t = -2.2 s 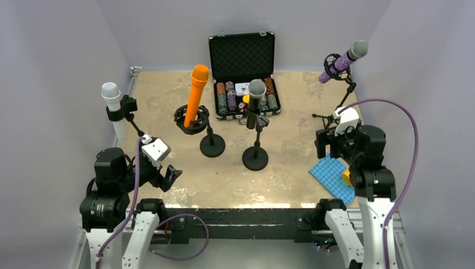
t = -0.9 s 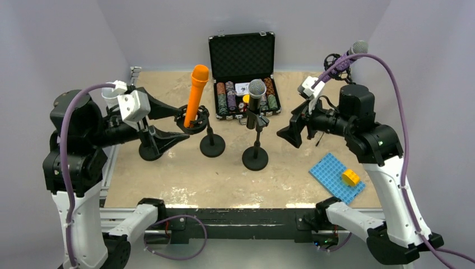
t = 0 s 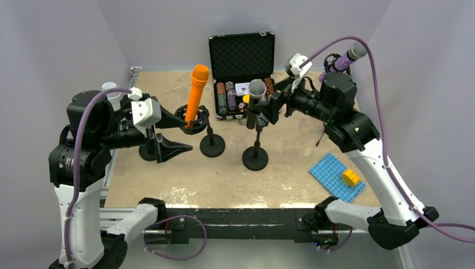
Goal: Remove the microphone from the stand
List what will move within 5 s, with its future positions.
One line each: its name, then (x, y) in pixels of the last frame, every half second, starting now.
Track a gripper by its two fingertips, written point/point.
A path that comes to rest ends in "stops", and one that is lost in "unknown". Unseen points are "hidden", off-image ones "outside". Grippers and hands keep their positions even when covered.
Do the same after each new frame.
black microphone with silver mesh head: (255, 103) (254, 103) (248, 114) (245, 124) (245, 128) (244, 128) (242, 127) (241, 126) (240, 126) stops
black round-base microphone stand with clip: (256, 146) (256, 146) (253, 149) (247, 159) (247, 161) (247, 161) (246, 162) (246, 163) stops
robot's left gripper: (188, 123)/(193, 145) (195, 113)/(199, 134) (206, 112)/(207, 136) (223, 117)/(221, 144) (241, 119)/(239, 142) (247, 118)/(246, 141) (248, 119)/(247, 137) (251, 123)/(250, 133) (248, 120)/(249, 129) (246, 121)/(247, 130) (245, 123)/(246, 133)
robot's right gripper: (256, 105)/(273, 85) (246, 99)/(258, 84) (245, 112)/(249, 98) (246, 127)/(244, 111) (246, 129)/(243, 113) (247, 129)/(243, 114) (243, 127)/(240, 111) (243, 121)/(244, 95) (262, 153)/(268, 129) (254, 152)/(257, 130) (252, 154)/(253, 131)

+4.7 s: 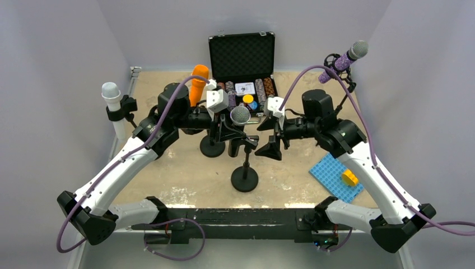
black microphone with silver mesh head: (237, 130) (238, 128) (239, 126) (239, 126) (239, 126) (238, 127) (225, 118) (215, 115) (224, 100) (231, 88) (233, 87)
robot's left gripper: (245, 123)/(246, 133) (245, 122)/(247, 131) (246, 120)/(248, 129) (247, 120)/(249, 129) (247, 120)/(248, 129) (246, 121)/(247, 131) (235, 103)/(236, 116) (225, 110)/(225, 124) (234, 94)/(234, 108) (242, 80)/(242, 93) (244, 79)/(244, 92)
robot's right gripper: (255, 153)/(257, 130) (250, 154)/(252, 132) (249, 153)/(252, 131) (249, 149)/(251, 130) (251, 146)/(252, 135) (254, 146)/(255, 138) (254, 146)/(254, 136) (253, 151)/(256, 127) (253, 133)/(256, 106) (238, 113)/(239, 88) (233, 108)/(232, 91)

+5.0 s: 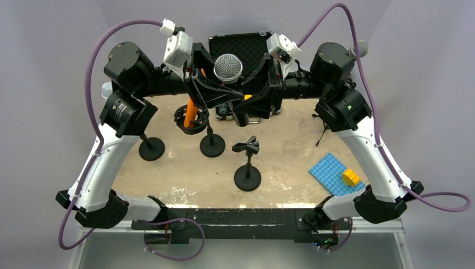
black microphone with silver mesh head: (233, 87) (233, 86) (232, 91) (203, 118) (182, 154) (174, 173) (167, 186) (169, 187) (169, 189) (170, 195) (170, 197)
robot's left gripper: (244, 79)/(244, 92) (243, 73)/(244, 101) (242, 83)/(243, 93) (218, 102)/(218, 117) (189, 149)/(186, 160) (181, 177)/(177, 185) (176, 186)/(174, 194) (179, 186)/(178, 194) (178, 188)/(177, 196) (178, 190)/(176, 200) (179, 185)/(175, 202)
robot's right gripper: (233, 107)/(232, 92) (233, 106)/(232, 95) (233, 107)/(233, 96) (251, 127)/(254, 98) (274, 130)/(283, 107) (275, 130)/(284, 107) (275, 131)/(284, 109) (277, 134)/(286, 112) (277, 135)/(286, 113) (277, 138)/(285, 115) (261, 149)/(261, 124)

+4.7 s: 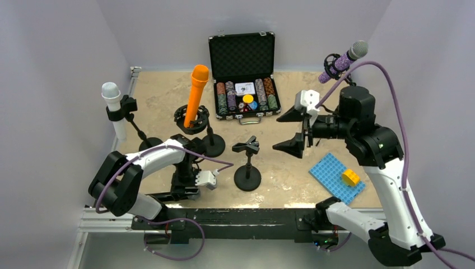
black round-base microphone stand with clip: (247, 166) (247, 166) (247, 166) (248, 166) (252, 166) (262, 167) (266, 165) (267, 163) stops
robot's left gripper: (178, 190)/(176, 201) (180, 180)/(175, 201) (190, 171)/(183, 196) (193, 166)/(190, 195) (207, 158)/(200, 185) (239, 143)/(229, 171) (259, 137)/(255, 162) (268, 145)/(268, 164) (265, 157)/(266, 167) (269, 158)/(269, 166) (270, 159)/(270, 166)
robot's right gripper: (273, 145)/(277, 120) (257, 153)/(255, 129) (246, 157)/(243, 134) (239, 153)/(238, 140) (251, 151)/(251, 144) (275, 153)/(275, 148) (286, 154)/(288, 150) (286, 144)/(288, 140) stops

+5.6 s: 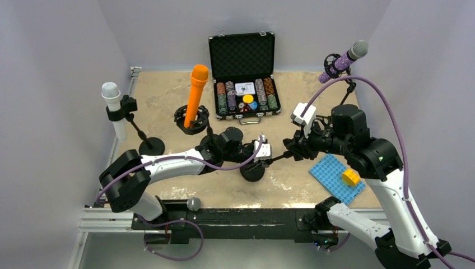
black round-base microphone stand with clip: (266, 161) (259, 167) (258, 161) (262, 163) (269, 169) (267, 166) (257, 156) (262, 164) (266, 172) (264, 166) (261, 162)
robot's left gripper: (268, 159)/(269, 165) (259, 164)/(258, 170) (257, 157)/(257, 163) (259, 152)/(257, 167) (269, 165)/(265, 178) (272, 167)/(272, 169) (257, 151)/(257, 154) (255, 155)/(255, 169) (266, 166)/(261, 180) (270, 172)/(269, 177) (258, 154)/(259, 159)
robot's right gripper: (288, 145)/(290, 142) (291, 156)/(292, 152) (287, 149)/(289, 147) (291, 152)/(292, 149) (296, 163)/(296, 159) (296, 164)/(297, 159) (287, 141)/(289, 139) (285, 147)/(287, 145) (291, 164)/(291, 159) (290, 160)/(290, 156) (288, 138)/(290, 137)

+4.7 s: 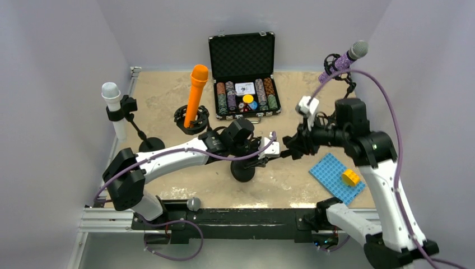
black round-base microphone stand with clip: (263, 161) (259, 163) (258, 167) (262, 164) (261, 159) (263, 158) (266, 158) (269, 158) (269, 160) (271, 161) (279, 156)
robot's left gripper: (265, 160)/(265, 165) (258, 152)/(261, 167) (264, 155)/(262, 169) (265, 165)/(264, 171) (261, 156)/(261, 161) (255, 156)/(256, 172) (265, 171)/(261, 183) (268, 159)/(262, 174) (277, 152)/(270, 166) (273, 159)/(272, 165) (284, 140)/(284, 157)
robot's right gripper: (288, 144)/(289, 141) (289, 140)/(291, 139) (291, 155)/(292, 151) (291, 154)/(292, 150) (295, 135)/(298, 134) (295, 145)/(297, 143) (294, 158)/(295, 153) (295, 161)/(296, 157) (296, 165)/(296, 160) (298, 149)/(300, 146) (296, 140)/(298, 137)

